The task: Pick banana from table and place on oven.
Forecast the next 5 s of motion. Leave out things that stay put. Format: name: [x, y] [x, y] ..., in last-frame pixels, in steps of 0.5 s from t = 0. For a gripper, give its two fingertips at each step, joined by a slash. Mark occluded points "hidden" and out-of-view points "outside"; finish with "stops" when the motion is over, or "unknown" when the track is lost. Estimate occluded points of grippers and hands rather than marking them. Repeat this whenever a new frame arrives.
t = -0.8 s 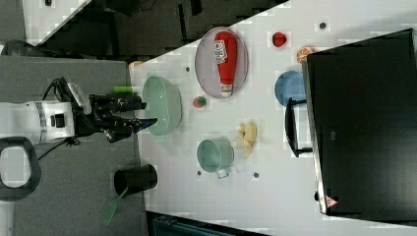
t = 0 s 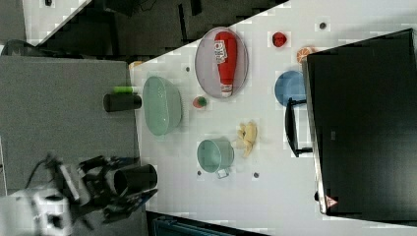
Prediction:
peeled toy banana: [246, 138] [246, 138] [246, 138] [246, 138] [245, 138] [223, 132] [192, 123] [187, 124] [220, 131] [293, 139] [337, 144]
black two-finger gripper: [139, 160]/[157, 190] [174, 148]/[191, 175] [210, 136]/[225, 159] [232, 131]/[246, 149] [237, 135]/[250, 144] [217, 131]/[231, 137] [184, 123]/[200, 130] [177, 123]/[197, 132] [209, 131]/[232, 141] [285, 140]/[307, 152] [301, 138]/[322, 154]

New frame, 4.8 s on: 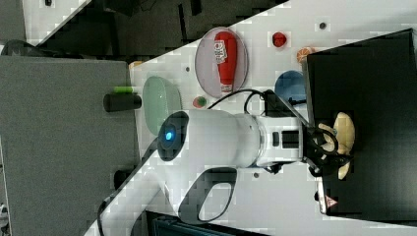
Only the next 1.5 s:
black two-finger gripper: [331, 145]/[352, 158] [256, 128]/[277, 149] [183, 118]/[202, 145] [116, 132]/[133, 162]

